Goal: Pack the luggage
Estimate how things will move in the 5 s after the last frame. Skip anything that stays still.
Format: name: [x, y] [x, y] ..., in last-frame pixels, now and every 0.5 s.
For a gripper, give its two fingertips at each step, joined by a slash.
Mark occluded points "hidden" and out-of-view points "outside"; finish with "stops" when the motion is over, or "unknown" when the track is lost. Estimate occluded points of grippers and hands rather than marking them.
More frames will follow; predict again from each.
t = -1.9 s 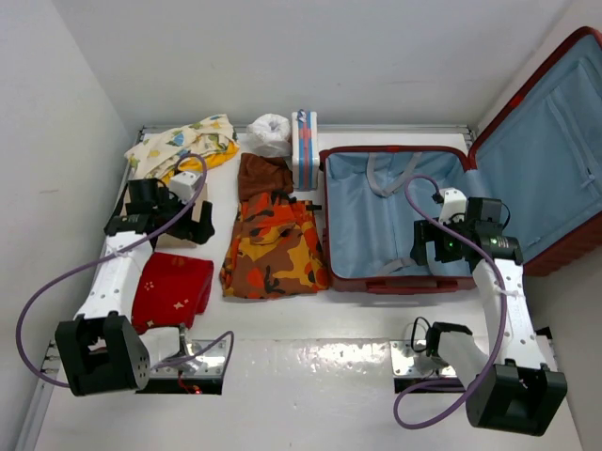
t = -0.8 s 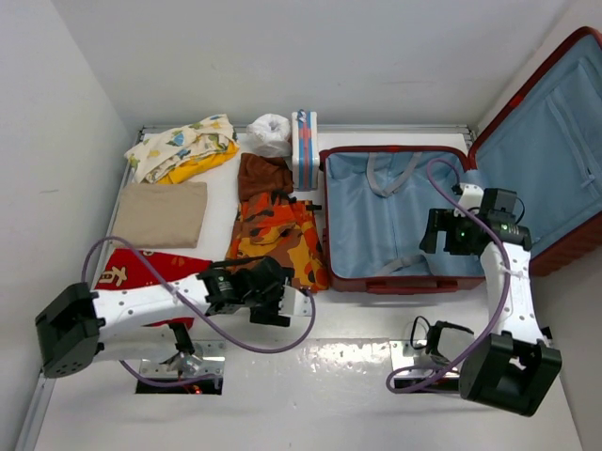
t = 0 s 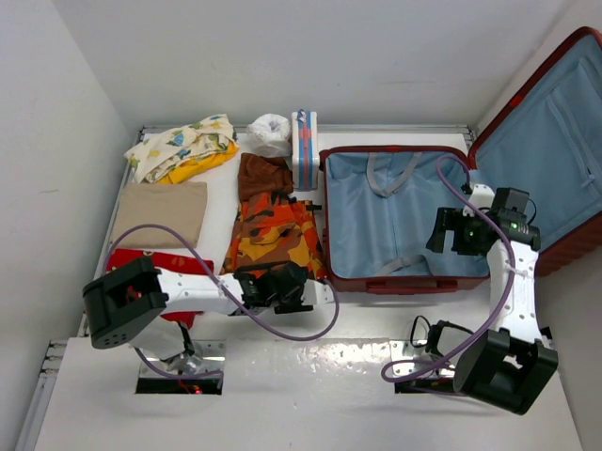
orange camouflage pants: [275, 246] [275, 242] [273, 242] [285, 243] [309, 244] [328, 241] [334, 239] [334, 239] [337, 239] [339, 240] [348, 235]
robot's left gripper: [292, 280]/[294, 300] [293, 288]/[293, 288] [286, 267]/[286, 267] [303, 235]/[303, 235] [352, 218]/[352, 218] [375, 206]/[375, 206] [377, 208]/[377, 208] [378, 208]/[378, 208] [382, 210]/[382, 210] [383, 209]/[385, 209] [351, 159]/[377, 158]
robot's right gripper: [428, 245]/[460, 247] [429, 246]/[461, 247] [430, 244]/[462, 245] [439, 236]/[471, 239] [425, 222]/[449, 230] [389, 223]/[403, 236] [377, 221]/[396, 232] [368, 222]/[386, 232] [367, 221]/[383, 230] [374, 224]/[374, 225] [387, 228]/[389, 228]

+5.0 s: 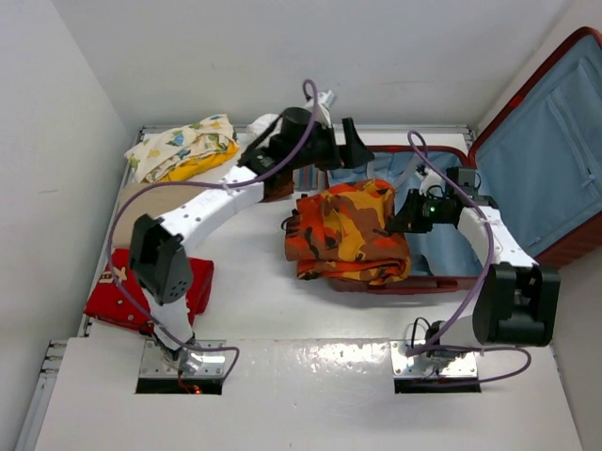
orange camouflage pants: [349, 234] [369, 234] [379, 238] [382, 239] stops
robot's left gripper: [347, 156]/[374, 156] [309, 162]/[337, 164] [274, 158]/[301, 155] [236, 154]/[265, 148] [218, 159]/[249, 152] [197, 160]/[229, 152] [192, 137]/[224, 134] [166, 171]/[197, 173] [178, 206]/[208, 209] [187, 216]/[209, 217] [197, 223]/[203, 222]
robot's right gripper: [389, 228]/[390, 228] [409, 235]/[411, 235] [415, 240]/[417, 240] [417, 238]/[419, 237] [421, 236]/[423, 235] [442, 216]/[446, 215] [420, 251]/[423, 251] [427, 201]/[443, 197] [389, 212]/[406, 211] [358, 205]/[376, 204] [341, 198]/[360, 196]

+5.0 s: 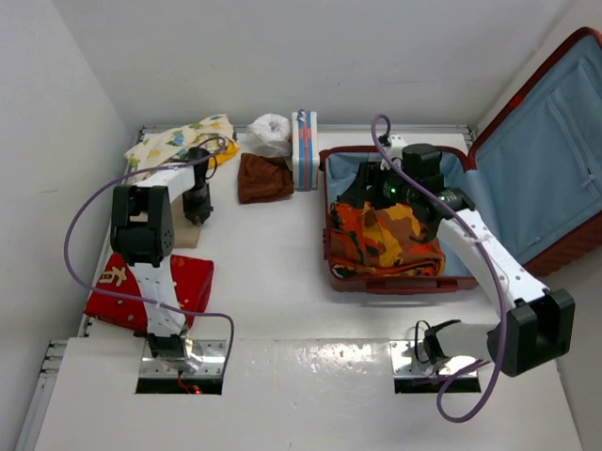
beige folded garment: [160, 215] [160, 215] [161, 215] [174, 214] [196, 211] [211, 210] [216, 210] [224, 211] [233, 214] [266, 206] [309, 191]
robot's left gripper: [197, 223]/[203, 222] [190, 214]/[210, 211] [192, 219]/[204, 218] [202, 216]/[202, 216] [229, 198]/[229, 198] [243, 195]/[243, 195] [246, 196]/[246, 196] [244, 192]/[244, 192] [233, 198]/[249, 177] [202, 177]/[217, 157] [198, 172]/[214, 152]
robot's right gripper: [341, 198]/[360, 196] [328, 203]/[348, 201] [328, 202]/[348, 200] [324, 205]/[344, 202] [294, 208]/[314, 203] [242, 206]/[265, 202] [234, 199]/[257, 194] [240, 203]/[255, 200] [244, 203]/[246, 202] [289, 193]/[290, 193] [346, 183]/[347, 183]

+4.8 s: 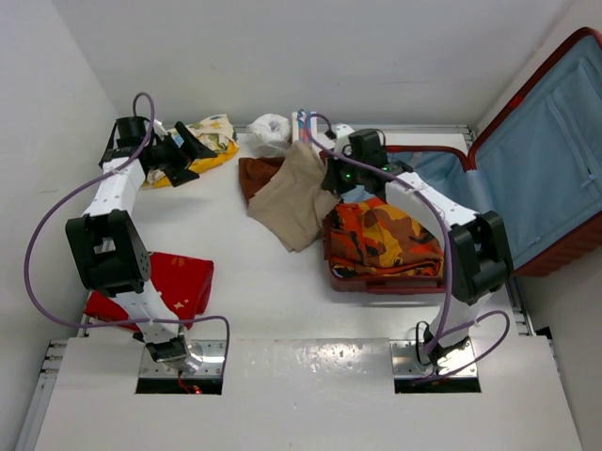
orange camouflage pants: [385, 238] [385, 238] [385, 238] [385, 238] [385, 238] [385, 238] [385, 238] [385, 238] [375, 235] [344, 232] [335, 231]
beige folded garment: [294, 197] [333, 181] [351, 182] [369, 183] [372, 183] [372, 183] [372, 183] [372, 183] [368, 181] [344, 178] [337, 178]
red patterned garment: [150, 289] [150, 289] [150, 289] [150, 289] [150, 289] [150, 289] [150, 289] [171, 273] [198, 258] [208, 253] [211, 252]
striped toiletry bag: [305, 150] [305, 150] [305, 150] [305, 150] [305, 150] [305, 150] [305, 150] [305, 150] [303, 150] [279, 148] [272, 148]
red suitcase with blue lining: [468, 188] [468, 188] [468, 188] [468, 188] [468, 188] [468, 188] [468, 188] [468, 188] [464, 189] [448, 195] [444, 197]
brown folded cloth: [266, 181] [266, 181] [266, 181] [266, 181] [266, 181] [266, 181] [266, 181] [266, 181] [266, 181] [248, 182] [243, 182]
white wrapped roll: [269, 135] [269, 135] [269, 135] [269, 135] [269, 135] [269, 135] [269, 135] [269, 135] [269, 135] [248, 134] [242, 133]
robot's left gripper: [199, 174]/[215, 154] [196, 172]/[213, 153] [192, 172]/[211, 153] [182, 173]/[204, 155] [171, 193]/[192, 209] [199, 248]/[196, 277] [202, 255]/[191, 279] [206, 253]/[205, 253] [228, 227]/[228, 228] [232, 220]/[232, 220] [231, 222]/[231, 223]
robot's right gripper: [325, 185]/[326, 184] [367, 184]/[368, 184] [397, 196]/[398, 196] [402, 198]/[405, 198] [402, 177]/[422, 181] [378, 197]/[398, 195] [366, 216]/[386, 211] [338, 228]/[358, 223] [287, 217]/[310, 212] [256, 213]/[276, 205] [274, 220]/[297, 206]

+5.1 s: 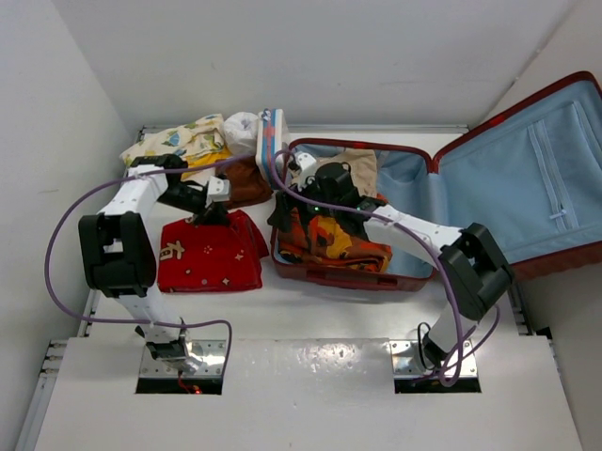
red patterned garment: [211, 253] [212, 252] [213, 252] [215, 250] [234, 232] [275, 223] [311, 225] [325, 228] stops
robot's left gripper: [231, 222]/[231, 223] [228, 220]/[228, 221] [227, 218]/[227, 219] [228, 217]/[228, 218] [214, 178]/[222, 208] [199, 154]/[217, 179] [179, 154]/[206, 169] [177, 163]/[206, 171] [210, 131]/[241, 134] [244, 131]/[273, 127] [258, 142]/[286, 138]
robot's right gripper: [268, 220]/[290, 203] [238, 236]/[255, 215] [232, 248]/[245, 225] [236, 233]/[239, 229] [246, 221]/[248, 219] [311, 213]/[314, 213] [346, 227]/[350, 227] [360, 234]/[364, 233] [356, 231]/[380, 227] [355, 204]/[381, 199] [362, 204]/[390, 200]

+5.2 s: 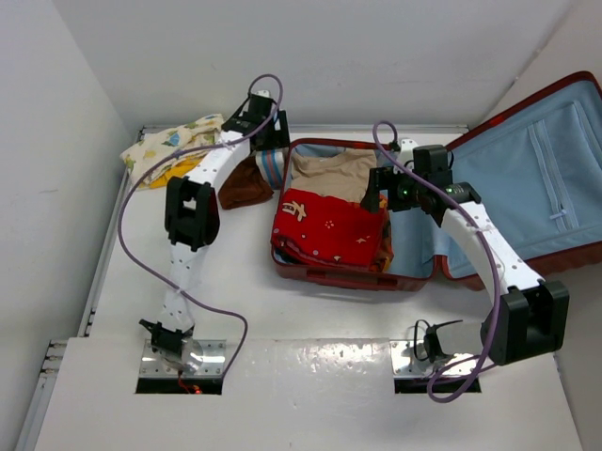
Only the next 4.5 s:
striped toiletry bag: [272, 148] [272, 148] [273, 130] [295, 94] [360, 160] [397, 215] [399, 219] [402, 230] stops
robot's left gripper: [257, 147]/[285, 144] [263, 148]/[284, 145] [261, 139]/[283, 138] [276, 93]/[305, 91] [344, 162]/[371, 162] [386, 216]/[414, 219] [386, 217]/[413, 214] [392, 230]/[417, 227] [394, 220]/[428, 228] [332, 108]/[369, 111]
robot's right gripper: [362, 204]/[390, 200] [365, 202]/[393, 197] [367, 206]/[395, 202] [389, 192]/[421, 194] [423, 192]/[461, 201] [449, 197]/[486, 215] [456, 202]/[493, 222] [454, 208]/[492, 228] [458, 198]/[494, 217] [440, 199]/[444, 200]

